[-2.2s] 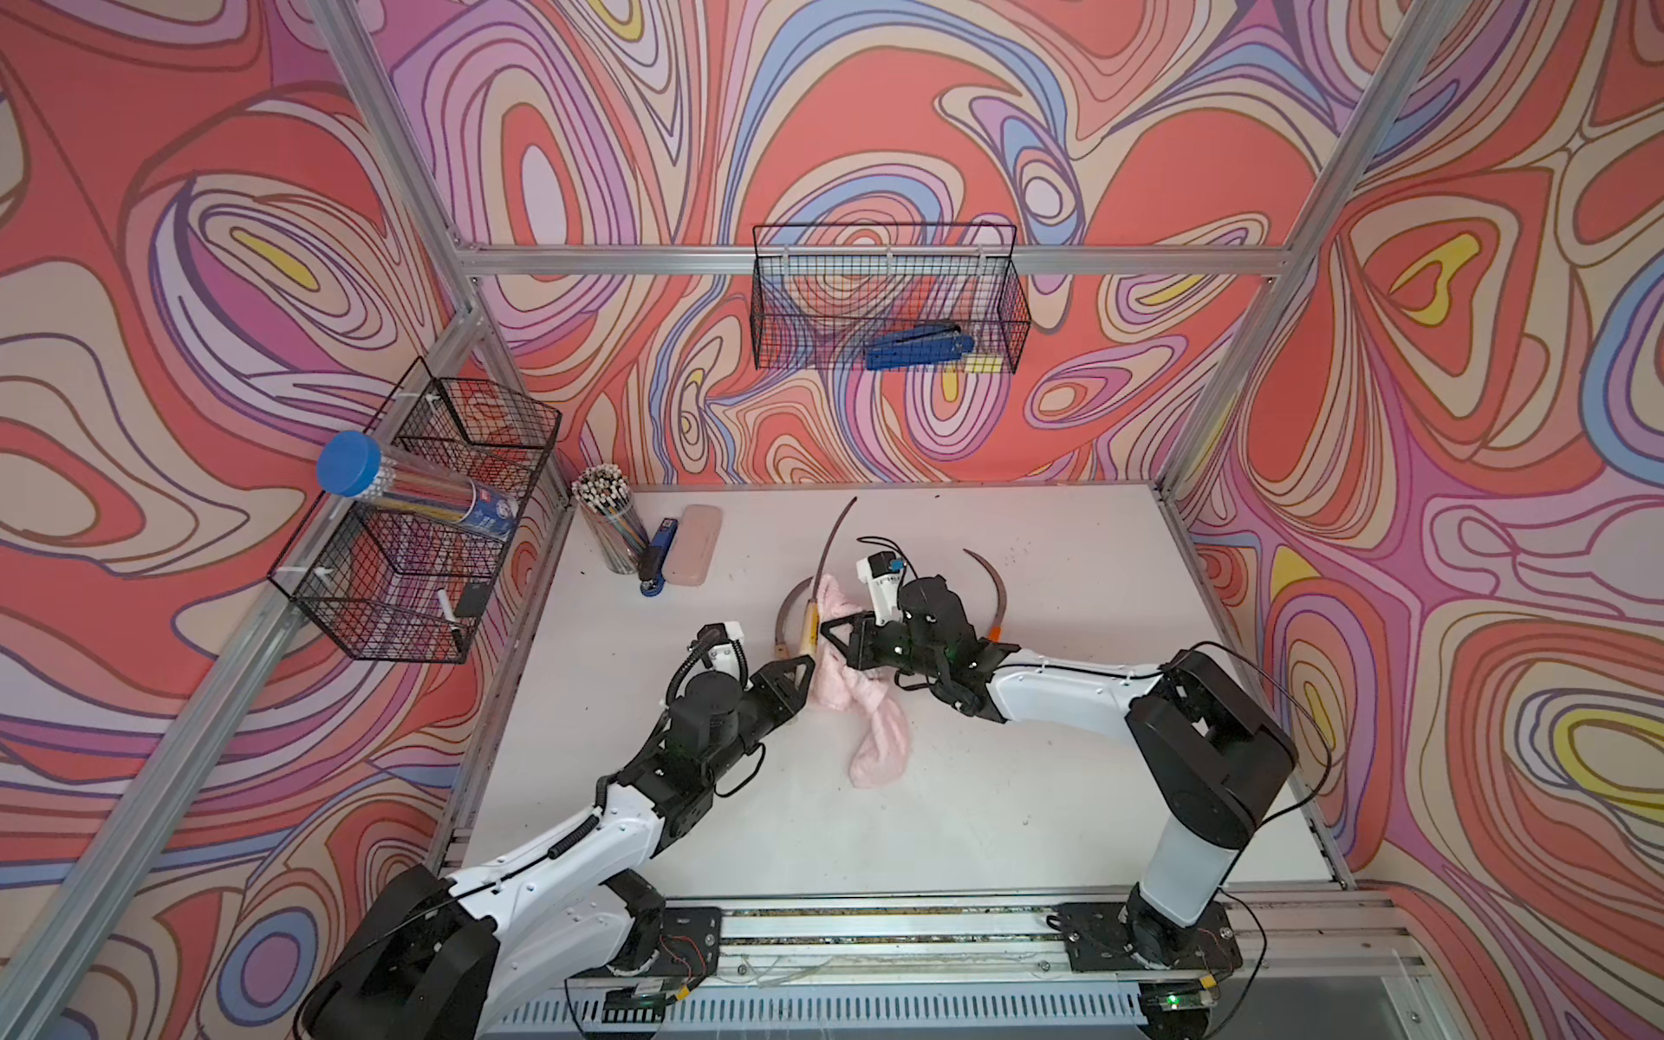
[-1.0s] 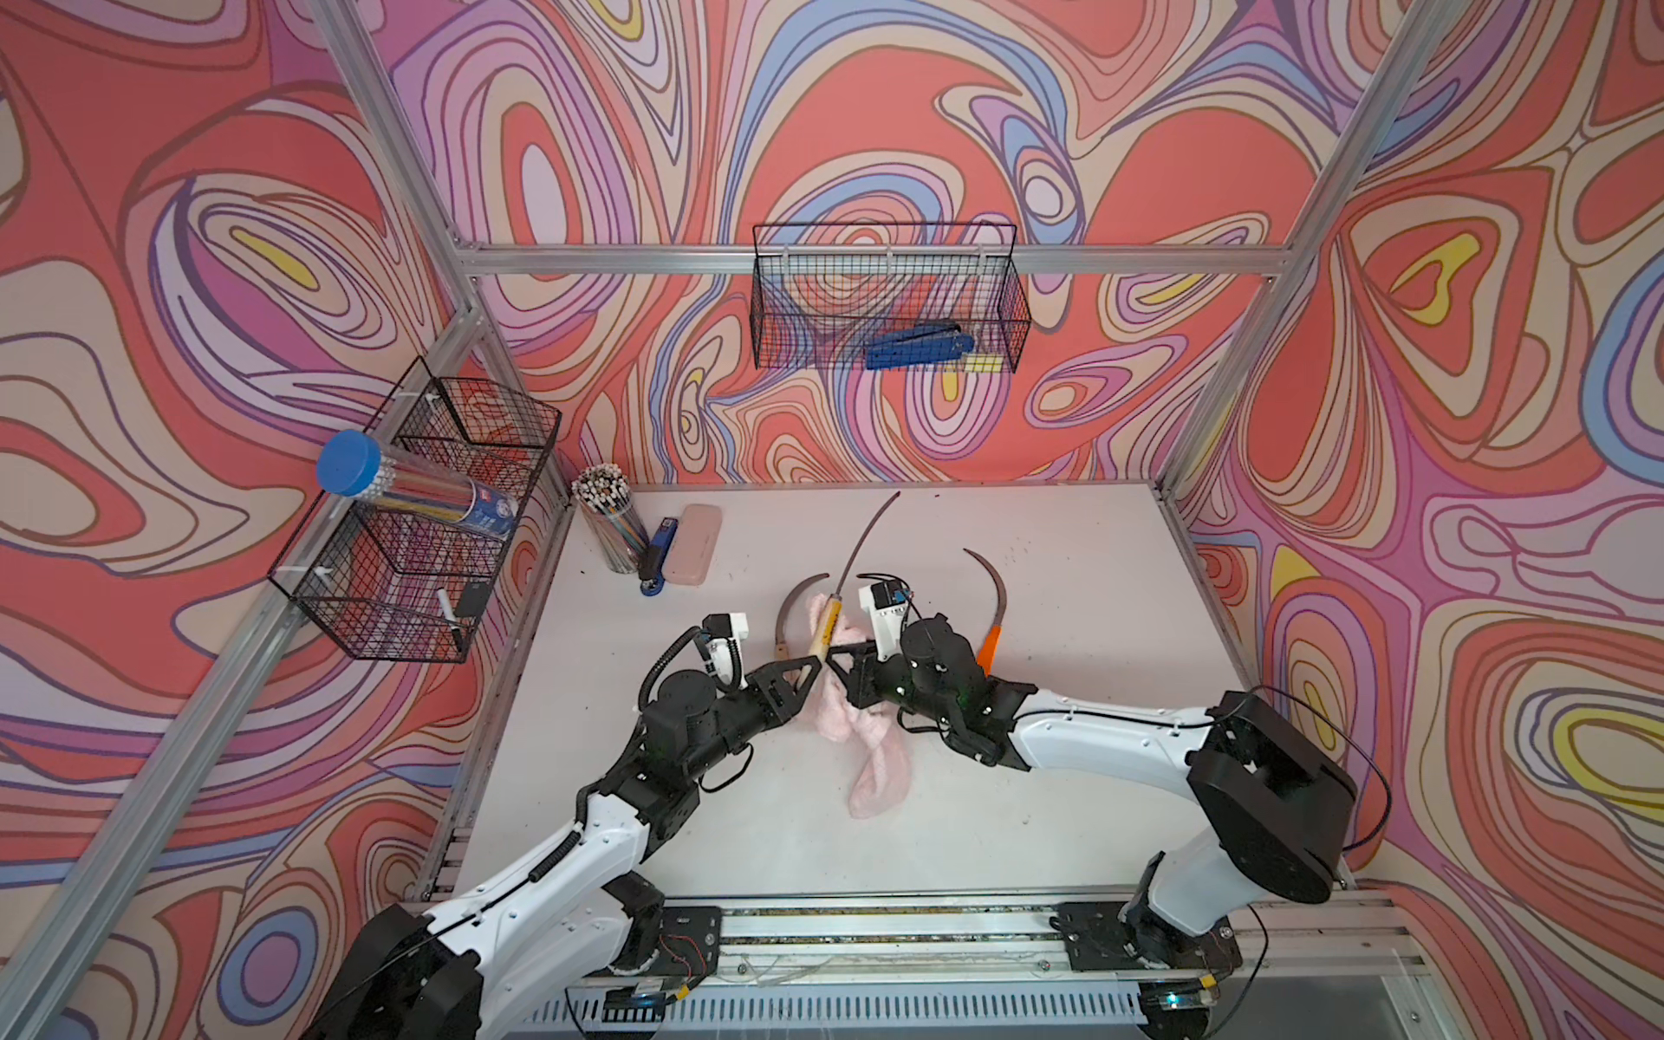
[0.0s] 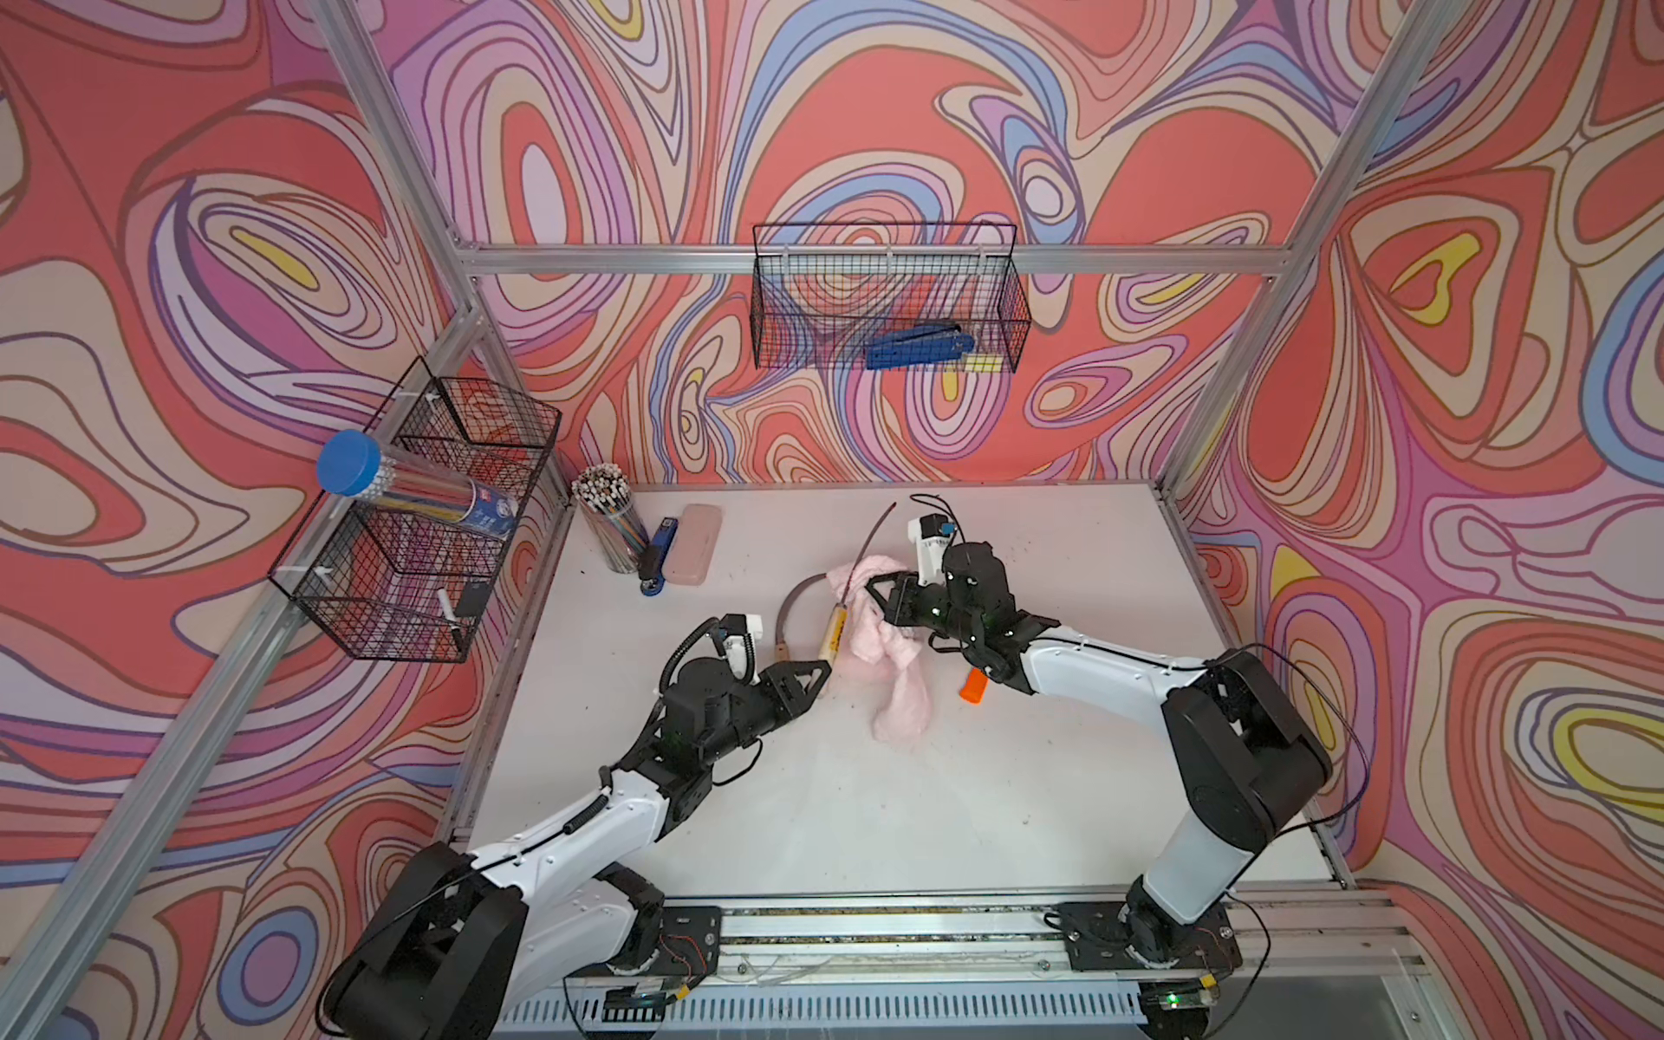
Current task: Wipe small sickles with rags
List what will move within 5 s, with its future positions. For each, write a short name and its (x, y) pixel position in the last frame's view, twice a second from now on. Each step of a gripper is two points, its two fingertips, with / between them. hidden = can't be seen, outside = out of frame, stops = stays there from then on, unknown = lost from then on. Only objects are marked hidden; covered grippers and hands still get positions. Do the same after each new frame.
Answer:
pink rag: (887, 650) (905, 620) (927, 589) (920, 598) (894, 630) (870, 655) (869, 646) (887, 603) (904, 562) stops
robot's right gripper: (868, 582)/(873, 582) (894, 549)/(899, 550) (919, 514)/(925, 516) (908, 544)/(914, 545) (870, 571)/(876, 572) (825, 607)/(830, 607) (828, 601)/(833, 601) (858, 542)/(864, 543) (914, 507)/(920, 509) (885, 495)/(890, 496) (891, 494)/(896, 496)

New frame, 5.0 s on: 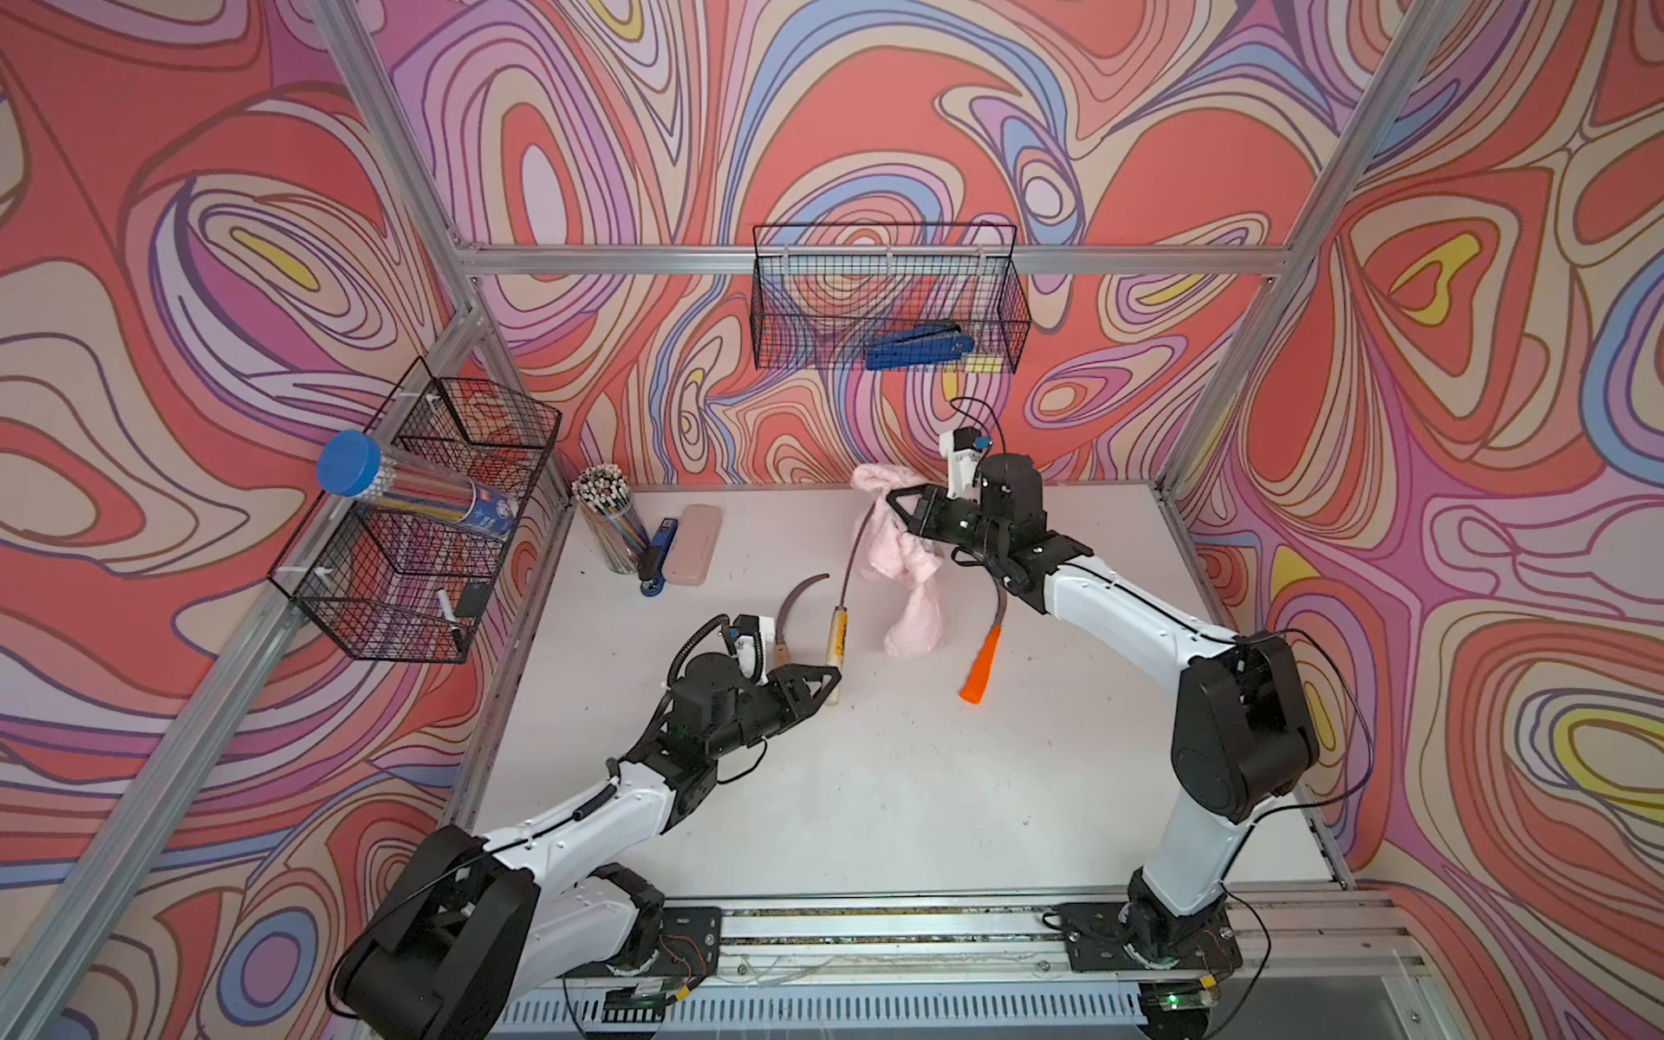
pink rag: (900, 554) (915, 554) (876, 577) (878, 559) (868, 594) (862, 640) (866, 659) (852, 612) (863, 564) (870, 550) (874, 544)
sickle with yellow-marked wooden handle: (845, 582) (842, 577) (837, 577) (837, 575) (832, 576) stops
robot's right gripper: (891, 494)/(896, 496) (890, 498)/(895, 500) (854, 516)/(860, 516) (858, 492)/(864, 492) (843, 519)/(848, 519) (829, 588)/(834, 588) (829, 599)/(835, 599) (819, 543)/(825, 543) (839, 499)/(845, 499) (846, 493)/(852, 493) (854, 482)/(860, 482)

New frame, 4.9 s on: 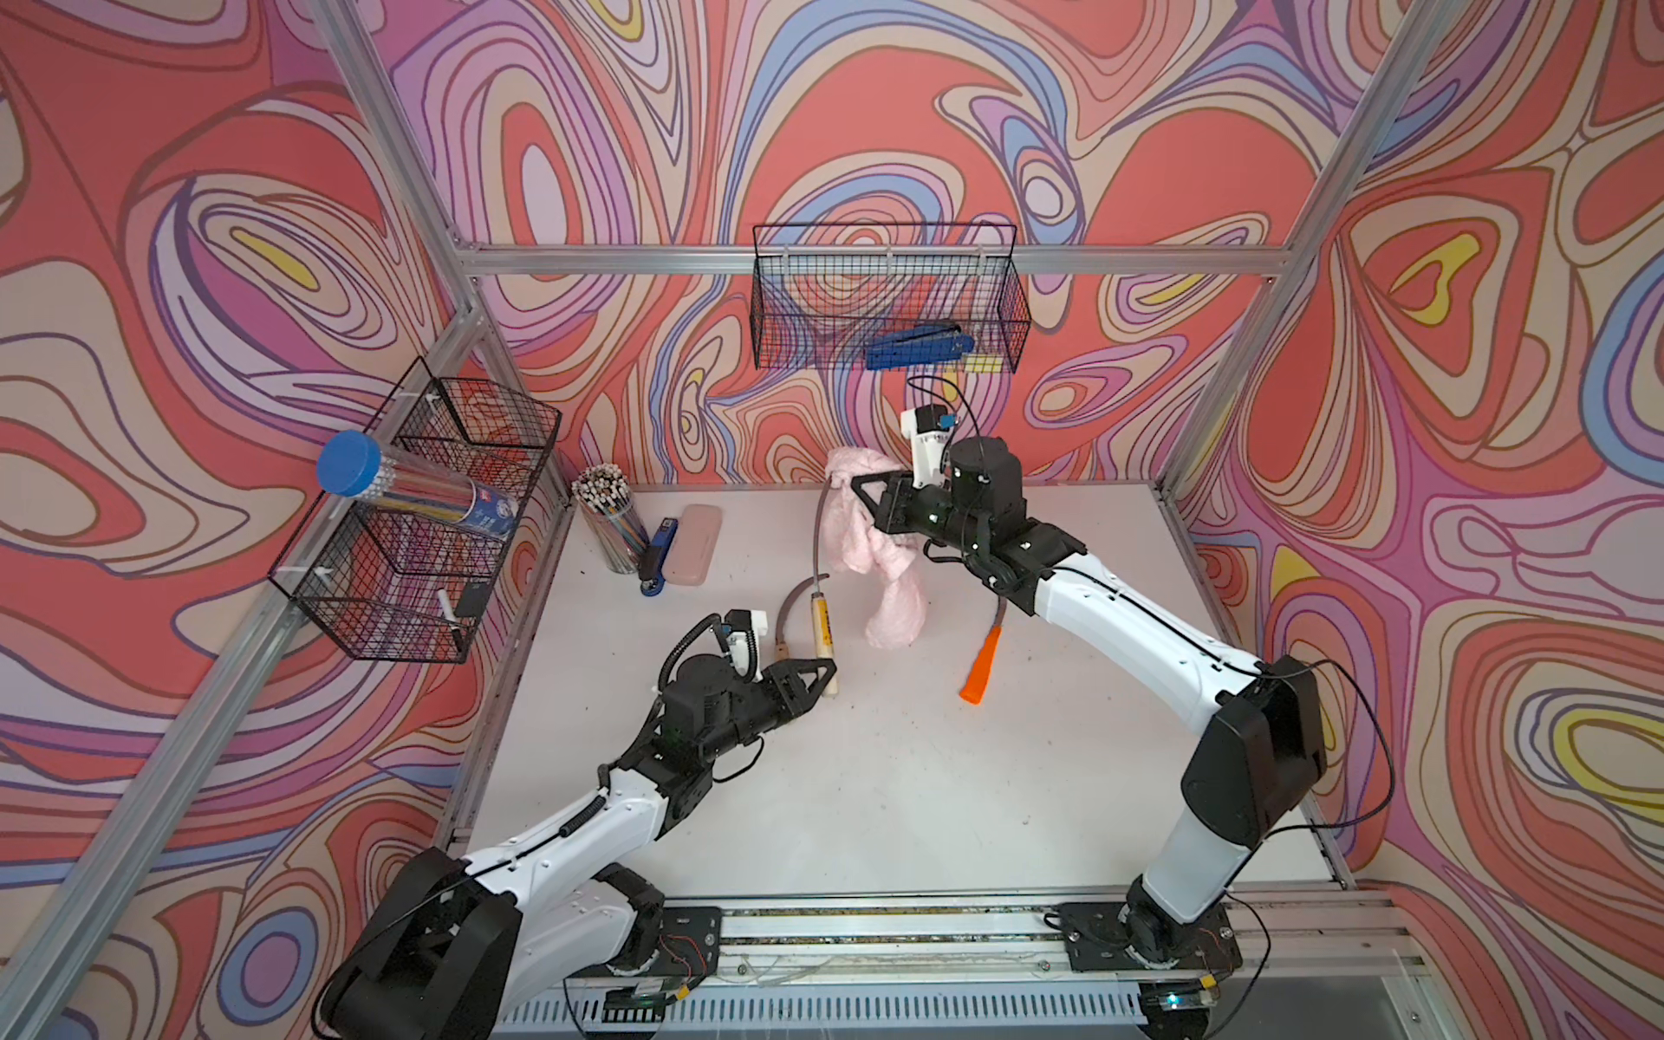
pink rag: (874, 541) (876, 557) (872, 558) (859, 570) (854, 639) (898, 646) (1015, 660) (1063, 696) (1063, 727) stops
sickle with yellow-marked wooden handle: (822, 572) (822, 575) (821, 575) (819, 578) (814, 577) (813, 573) (857, 575) (890, 592) (902, 614) stops
robot's left gripper: (827, 670)/(834, 666) (826, 670)/(834, 666) (827, 672)/(834, 667) (827, 674)/(835, 669) (827, 673)/(834, 668) (821, 673)/(829, 669) (865, 645)/(878, 642) (859, 684)/(873, 684) (877, 675)/(892, 676) (885, 673)/(900, 675) (871, 657)/(924, 663)
robot's right gripper: (854, 482)/(860, 482) (873, 502)/(879, 503) (848, 491)/(853, 492) (828, 515)/(834, 515) (816, 590)/(822, 590) (857, 599)/(863, 598) (1029, 594)/(1037, 594) (1086, 648)/(1095, 650) stops

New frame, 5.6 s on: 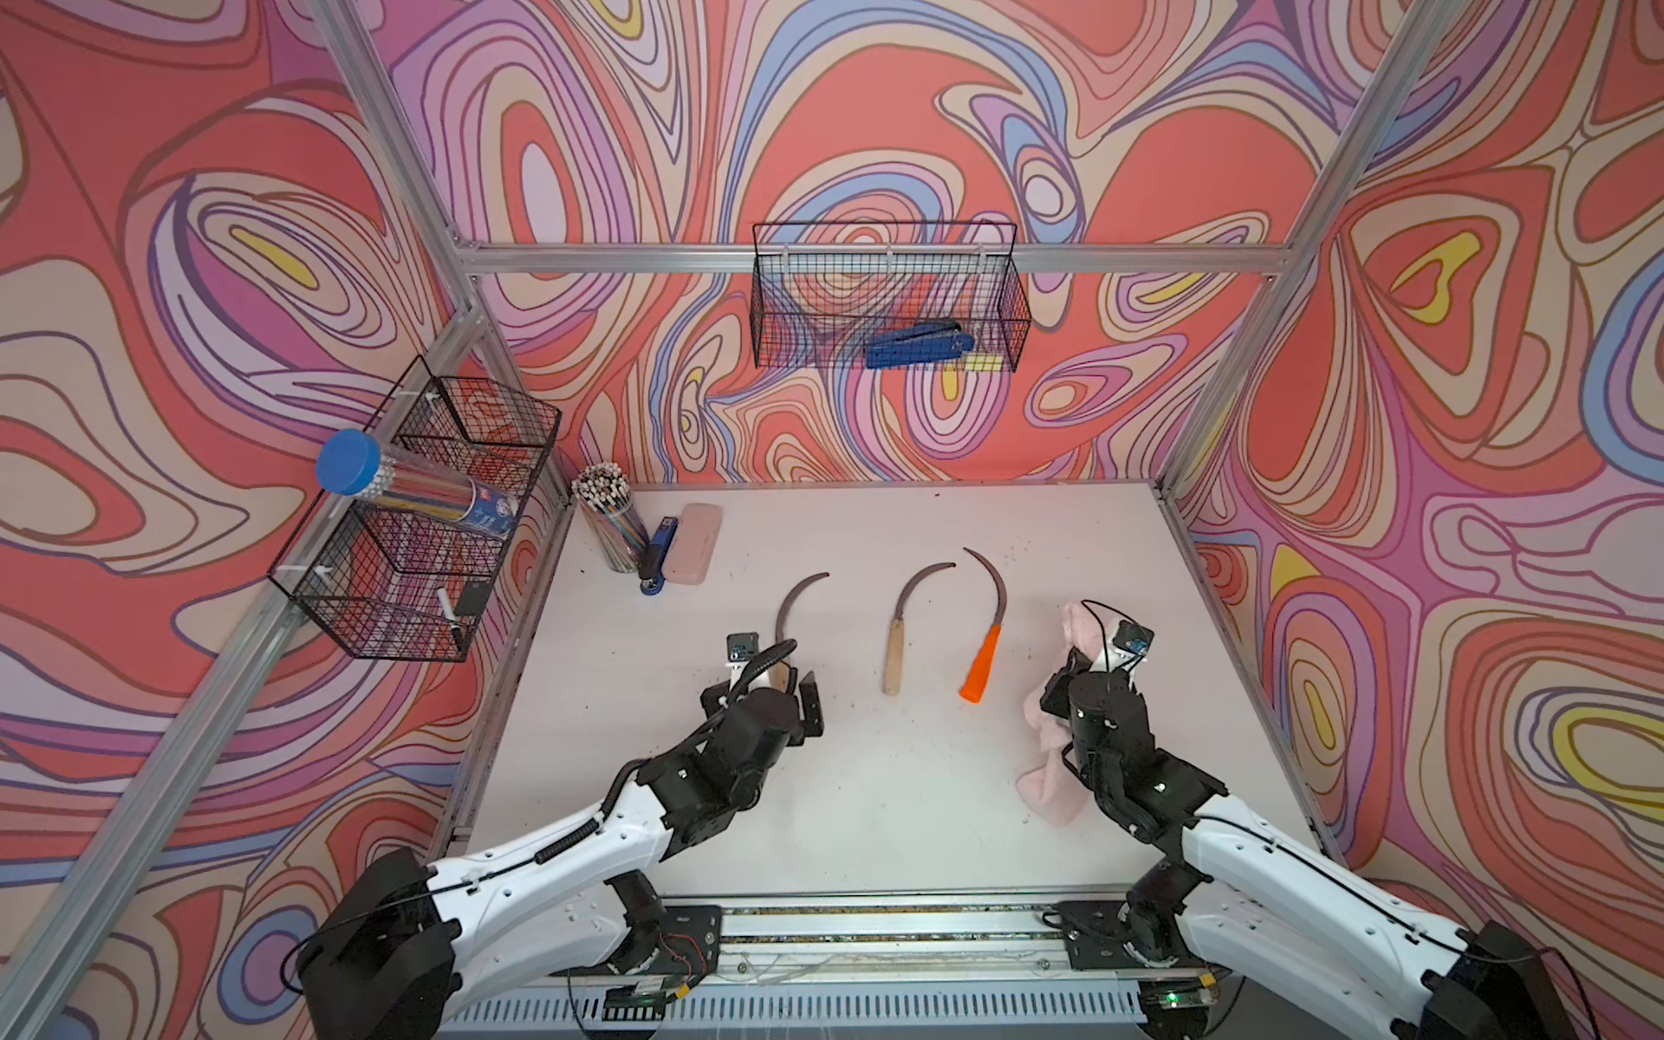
pink rag: (1061, 725) (1061, 727) (1057, 728) (1056, 728) (1055, 728) (1053, 728) (1053, 728) (1053, 728) (1053, 728) (992, 680) (892, 635)
sickle with plain wooden handle: (788, 642) (788, 642) (788, 642) (788, 642) (789, 642) (790, 642) (790, 642) (791, 643) (795, 647) (821, 611) (849, 578)
robot's left gripper: (743, 680)/(811, 676) (748, 696)/(800, 692) (765, 707)/(804, 705) (780, 701)/(802, 700) (773, 709)/(795, 708) (777, 707)/(799, 706) (774, 712)/(795, 711) (775, 710)/(795, 710) (778, 710)/(790, 710) (794, 654)/(810, 656) (817, 644)/(832, 649)
robot's right gripper: (1075, 652)/(1084, 655) (1072, 654)/(1080, 657) (1070, 655)/(1078, 658) (1068, 656)/(1077, 658) (1066, 656)/(1075, 659) (1065, 655)/(1074, 658) (1065, 654)/(1074, 657) (1065, 654)/(1074, 657) (1065, 654)/(1074, 657) (1023, 571)/(1031, 572) (859, 578)/(866, 576)

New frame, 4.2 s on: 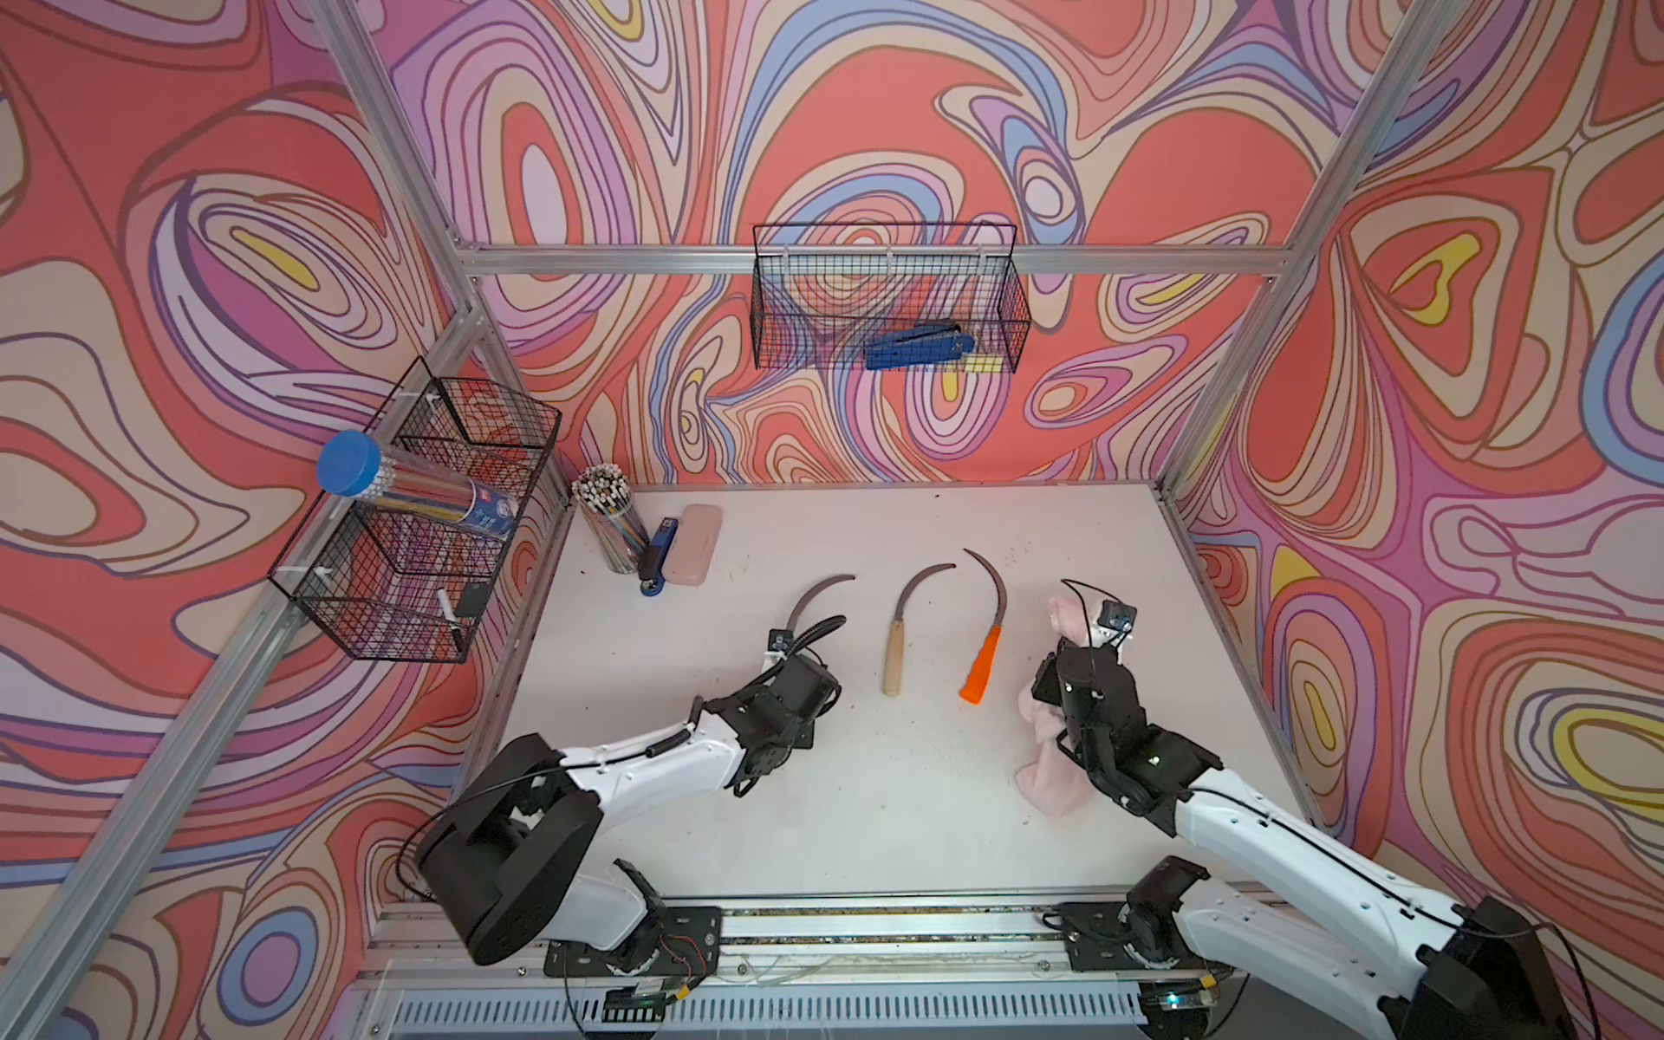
pink rag: (1056, 712) (937, 652) (881, 643) (874, 644) (879, 644) (840, 700) (853, 664) (849, 701) (848, 720) stops
sickle with plain wooden handle: (801, 637) (838, 588) (846, 594) (846, 613) (848, 624) (820, 642) (814, 631) (812, 638) (807, 640) stops
robot's left gripper: (774, 704)/(789, 705) (811, 647)/(827, 650) (819, 643)/(834, 647) (819, 645)/(834, 650) (817, 647)/(832, 652) (776, 667)/(792, 669) (768, 664)/(784, 665) (765, 667)/(781, 669) stops
robot's right gripper: (1063, 640)/(1072, 642) (912, 564)/(920, 563) (837, 598)/(844, 595) (830, 590)/(836, 589) (855, 573)/(861, 573) (784, 644)/(790, 642) (824, 604)/(830, 603) (788, 645)/(794, 642) (784, 661)/(789, 658) (790, 652)/(796, 650) (775, 672)/(781, 669)

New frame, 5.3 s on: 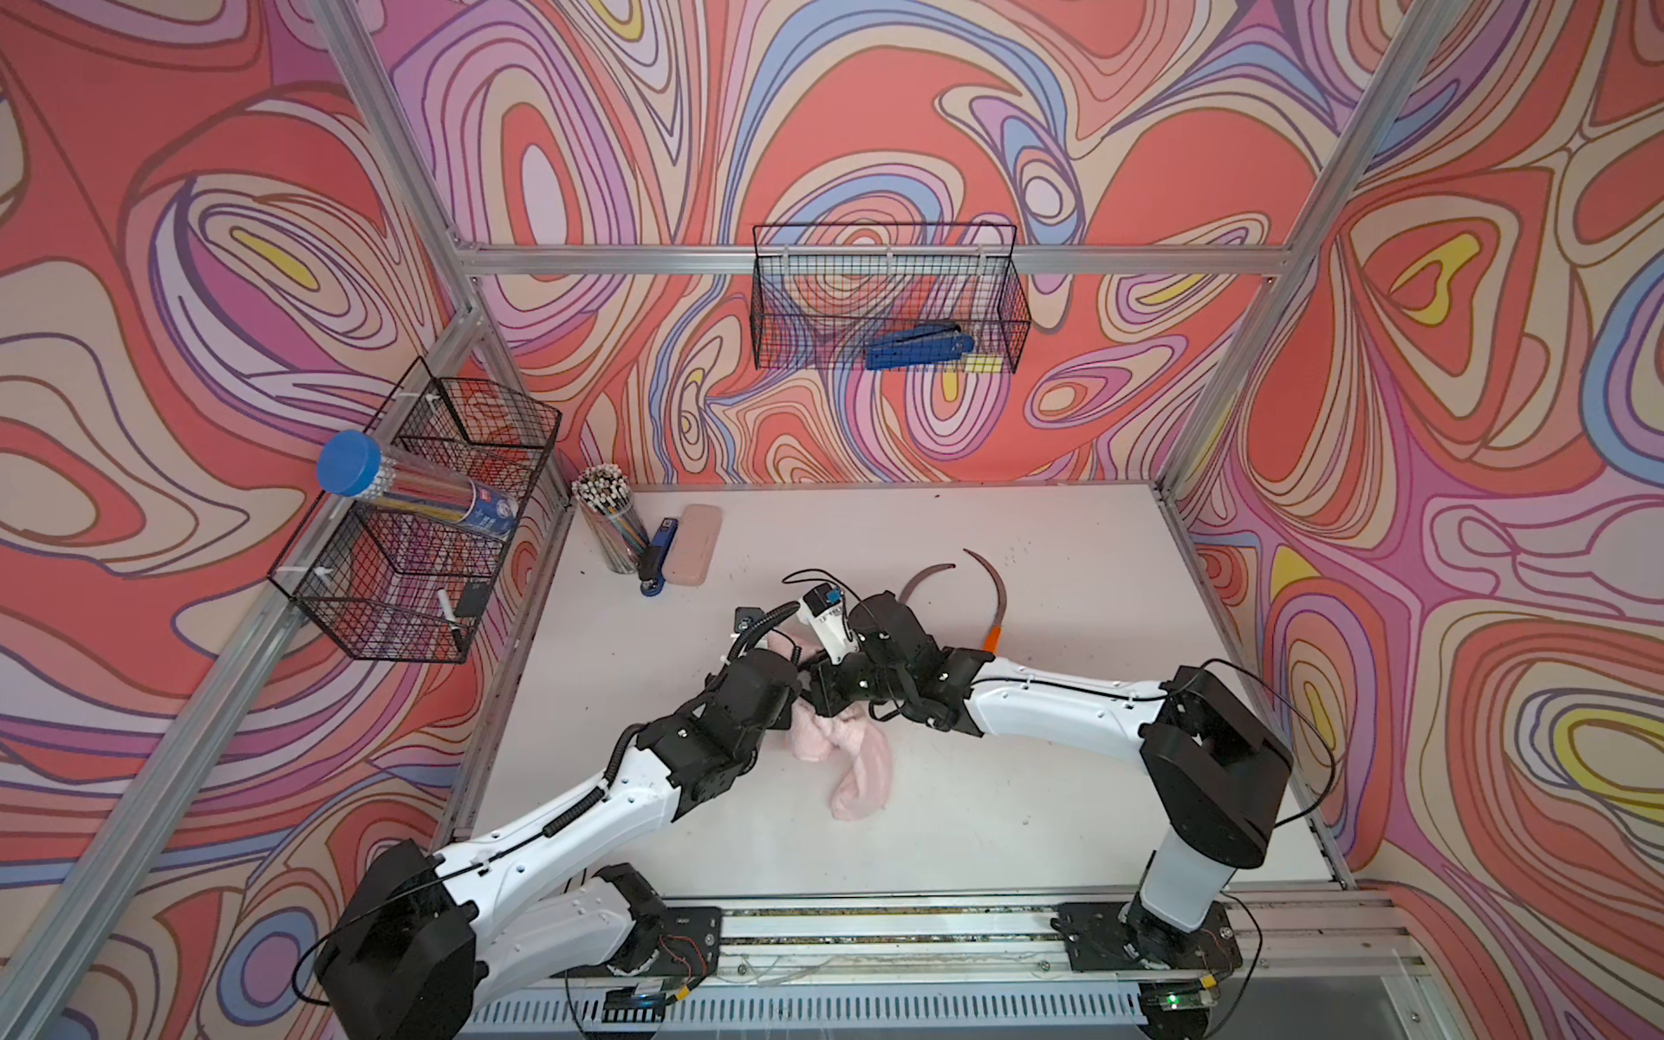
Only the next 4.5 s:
pink rag: (837, 741) (835, 707) (836, 643) (824, 571) (811, 628) (809, 663) (813, 652) (824, 645) (837, 647) (837, 660)
robot's right gripper: (781, 681)/(786, 678) (797, 654)/(803, 652) (820, 603)/(826, 602) (788, 511)/(795, 509) (756, 609)/(762, 605) (764, 634)/(770, 631) (778, 610)/(784, 608) (813, 600)/(820, 599) (848, 592)/(855, 591) (807, 615)/(814, 613)

